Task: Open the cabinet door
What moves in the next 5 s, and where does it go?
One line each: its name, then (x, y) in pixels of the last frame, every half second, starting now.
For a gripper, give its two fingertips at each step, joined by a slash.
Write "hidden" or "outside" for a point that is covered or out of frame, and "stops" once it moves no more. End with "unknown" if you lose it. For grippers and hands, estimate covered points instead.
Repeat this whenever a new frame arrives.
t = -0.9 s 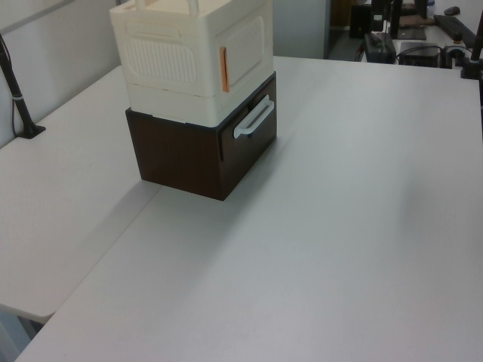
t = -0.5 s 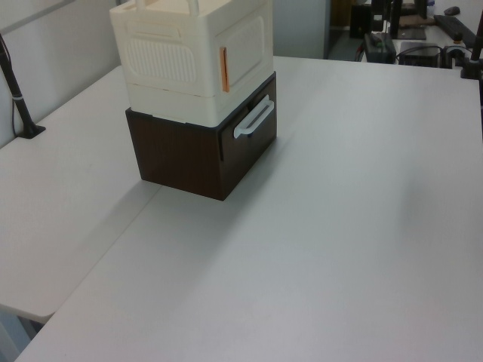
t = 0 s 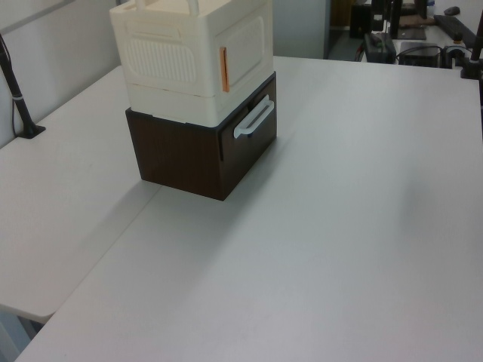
gripper: (386, 19)/(379, 31) (386, 19)/(379, 30) (386, 19)/(379, 30) (386, 20)/(379, 31) (387, 23)/(381, 34) (355, 58)/(345, 69) (285, 49)/(273, 59) (264, 37)/(250, 51) (242, 47)/(226, 62) (228, 51)/(216, 63) (222, 57)/(218, 61)

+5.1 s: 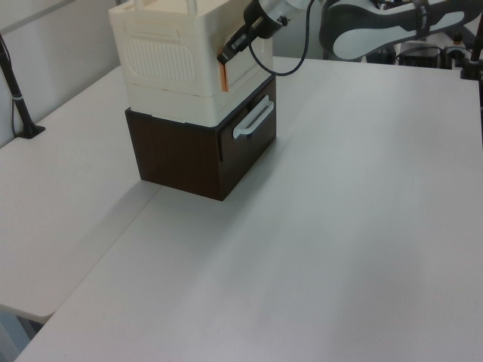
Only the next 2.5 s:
cream cabinet door with orange handle: (241, 51) (243, 51) (258, 53) (288, 51) (301, 47) (300, 47)
gripper: (222, 58)/(219, 61) (225, 58)/(222, 61) (259, 59)/(256, 62) (315, 49)/(313, 55) (363, 27)/(357, 42) (382, 25)/(373, 40)

